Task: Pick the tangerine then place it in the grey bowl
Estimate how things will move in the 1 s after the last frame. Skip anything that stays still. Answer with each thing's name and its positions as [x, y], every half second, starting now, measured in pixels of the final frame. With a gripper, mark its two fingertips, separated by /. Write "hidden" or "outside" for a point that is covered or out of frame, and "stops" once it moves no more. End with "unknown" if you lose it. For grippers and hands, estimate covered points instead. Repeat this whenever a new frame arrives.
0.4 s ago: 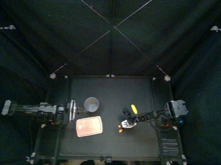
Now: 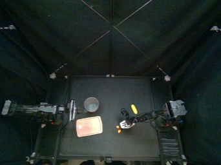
orange tangerine: [118, 129] [114, 128] [106, 113]
right gripper: [117, 127]/[118, 132] [112, 126]/[114, 131] [104, 110]/[106, 116]

